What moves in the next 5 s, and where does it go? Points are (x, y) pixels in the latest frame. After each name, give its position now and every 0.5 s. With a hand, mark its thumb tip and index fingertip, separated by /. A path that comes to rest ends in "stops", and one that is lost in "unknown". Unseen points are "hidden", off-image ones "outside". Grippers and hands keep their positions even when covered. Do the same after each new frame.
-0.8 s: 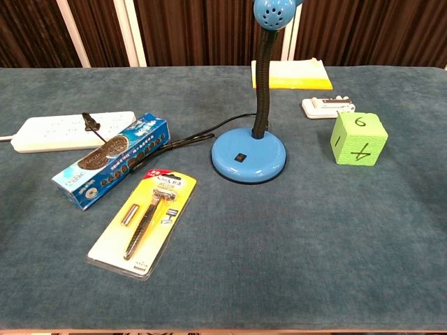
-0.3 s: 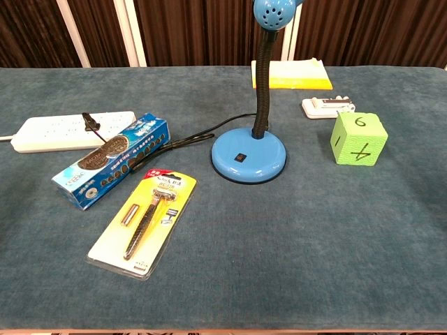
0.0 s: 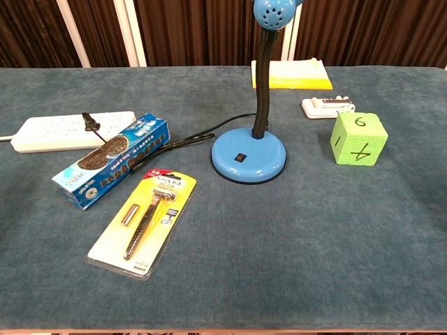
five-fingered robot hand: outside outside (401, 158)/(354, 128) (333, 160)/(294, 136) (275, 161)/(246, 144) (266, 165)/(241, 149) (265, 171)/(240, 155) (265, 174)/(240, 158) (263, 180)/(237, 161) (260, 161)/(233, 137) (380, 154)/(340, 82)

